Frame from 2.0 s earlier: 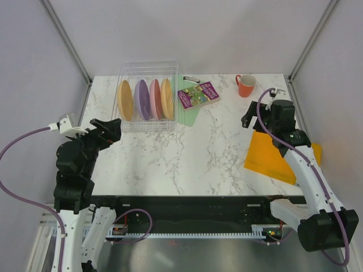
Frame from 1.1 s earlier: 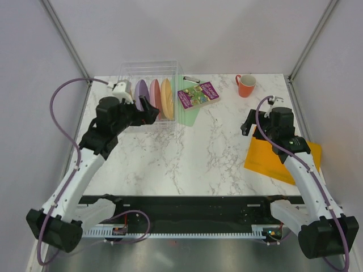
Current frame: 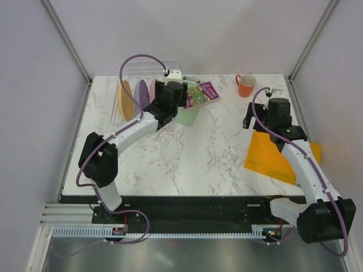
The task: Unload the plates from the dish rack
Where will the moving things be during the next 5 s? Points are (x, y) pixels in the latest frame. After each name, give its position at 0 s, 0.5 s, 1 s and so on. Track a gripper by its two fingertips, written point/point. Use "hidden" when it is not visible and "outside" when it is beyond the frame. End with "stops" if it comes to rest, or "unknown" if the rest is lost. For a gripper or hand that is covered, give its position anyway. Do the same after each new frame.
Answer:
yellow plate: (167, 99) (167, 99) (165, 97) (171, 83) (180, 81) (213, 115) (213, 125) (210, 128) (213, 128) (227, 134) (225, 138)
robot's left gripper: (163, 94)/(180, 95) (162, 94)/(168, 93) (160, 93)/(160, 93) (170, 76)/(170, 76) (171, 74)/(171, 74) (192, 105)/(192, 105) (192, 118)/(192, 118) (188, 119)/(190, 119) (165, 123)/(184, 123) (136, 119)/(158, 117) (136, 120)/(158, 118)
robot's right gripper: (244, 121)/(264, 123) (245, 121)/(264, 123) (244, 122)/(264, 125) (244, 122)/(264, 125) (245, 122)/(265, 124) (240, 122)/(258, 122) (233, 127)/(249, 128) (229, 129)/(229, 129) (234, 127)/(234, 127) (245, 136)/(245, 136) (237, 138)/(247, 142)

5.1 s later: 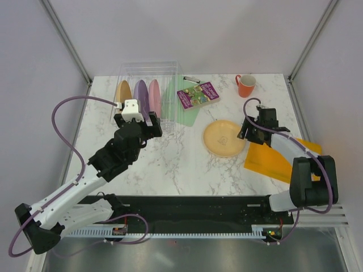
pink plate: (154, 99) (154, 99) hidden hidden (153, 99) (155, 93) (159, 85) (179, 94) (208, 122) (212, 130) (214, 130)
robot's left gripper: (137, 120)/(158, 118) (139, 111)/(160, 111) (144, 95)/(160, 96) (148, 91)/(154, 92) (149, 92)/(149, 92) (153, 85)/(153, 85) (154, 79)/(154, 79) (170, 81)/(170, 81) (187, 111)/(187, 111) (188, 119)/(188, 119) (190, 119)/(190, 119)
robot's right gripper: (238, 136)/(250, 139) (251, 120)/(271, 124) (249, 124)/(269, 128) (249, 124)/(269, 128) (249, 124)/(268, 128) (248, 125)/(267, 129) (248, 126)/(267, 129) (242, 126)/(259, 128) (237, 123)/(251, 123) (234, 127)/(247, 127) (230, 130)/(231, 130)

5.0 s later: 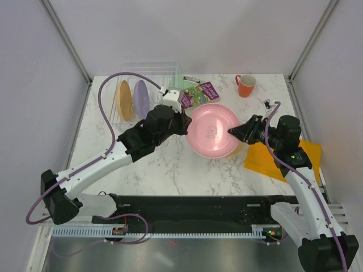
pink plate: (213, 130) (218, 131) (223, 132) (225, 134) (225, 137) stops
robot's left gripper: (190, 119)/(190, 119) (164, 121)/(185, 122) (136, 123)/(158, 122) (134, 125)/(156, 124) (134, 126)/(156, 125) (136, 125)/(158, 125) (123, 102)/(144, 101) (131, 95)/(148, 96) (134, 96)/(143, 97) (134, 97)/(134, 97) (132, 95)/(132, 95)
robot's right gripper: (229, 130)/(232, 130) (239, 126)/(240, 126) (246, 131)/(247, 131) (242, 134)/(242, 135) (234, 135)/(245, 140) (248, 126)/(264, 131) (246, 128)/(262, 132) (244, 130)/(260, 134) (242, 130)/(257, 133) stops

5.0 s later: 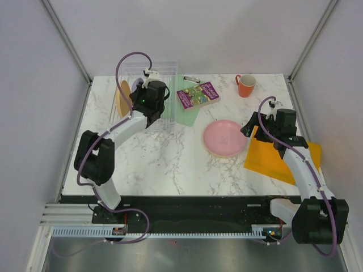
purple plate: (139, 97) (143, 91) (169, 102) (189, 118) (197, 126) (218, 123) (228, 130) (225, 137) stops
robot's left gripper: (132, 95)/(132, 95) (131, 87)/(131, 87) (145, 97)/(145, 97) (170, 117)/(170, 117) (176, 122)/(176, 122) (148, 124)/(166, 123) (126, 123)/(145, 121) (125, 123)/(144, 121) (123, 118)/(144, 116) (109, 99)/(129, 96) (115, 104)/(130, 102)
robot's right gripper: (242, 130)/(256, 133) (242, 130)/(256, 134) (235, 125)/(249, 127) (216, 127)/(227, 127) (213, 129)/(214, 129) (236, 125)/(237, 125) (241, 136)/(242, 137) (231, 136)/(245, 142) (244, 128)/(262, 133) (243, 130)/(261, 135) (240, 132)/(258, 136)

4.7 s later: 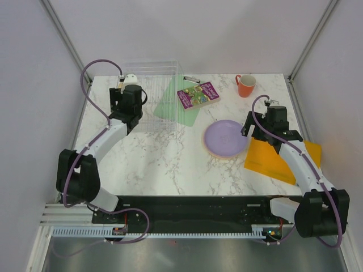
yellow plate: (124, 100) (124, 100) (122, 100) (119, 97) (115, 96) (115, 101) (117, 98) (118, 89) (151, 100) (182, 119) (193, 130)
white wire dish rack: (146, 97) (146, 97) (146, 97) (145, 98) (142, 100) (140, 105) (143, 105) stops
robot's left gripper: (113, 102)/(130, 100) (114, 101)/(124, 99) (117, 100)/(117, 100) (114, 95)/(114, 95) (110, 89)/(110, 89) (110, 96)/(110, 96) (115, 99)/(115, 99) (107, 89)/(107, 89) (126, 89)/(126, 89) (163, 122)/(163, 122) (169, 127)/(169, 127)
robot's right gripper: (242, 131)/(260, 135) (239, 133)/(257, 137) (238, 133)/(256, 137) (238, 133)/(255, 137) (237, 134)/(255, 138) (237, 135)/(254, 138) (237, 135)/(254, 139) (236, 135)/(253, 139) (232, 130)/(248, 132) (215, 130)/(229, 128) (204, 134)/(217, 133)

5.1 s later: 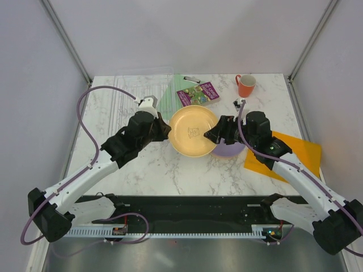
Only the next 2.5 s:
yellow plate: (193, 131) (204, 128) (222, 126) (226, 135) stops
robot's left gripper: (170, 127)/(170, 127) (157, 128)/(173, 127) (144, 133)/(163, 131) (139, 135)/(158, 133) (139, 136)/(158, 135) (136, 135)/(156, 134)
robot's right gripper: (205, 134)/(216, 133) (216, 132)/(217, 132) (245, 128)/(245, 128) (243, 139)/(243, 139) (235, 138)/(249, 142) (247, 127)/(266, 131)

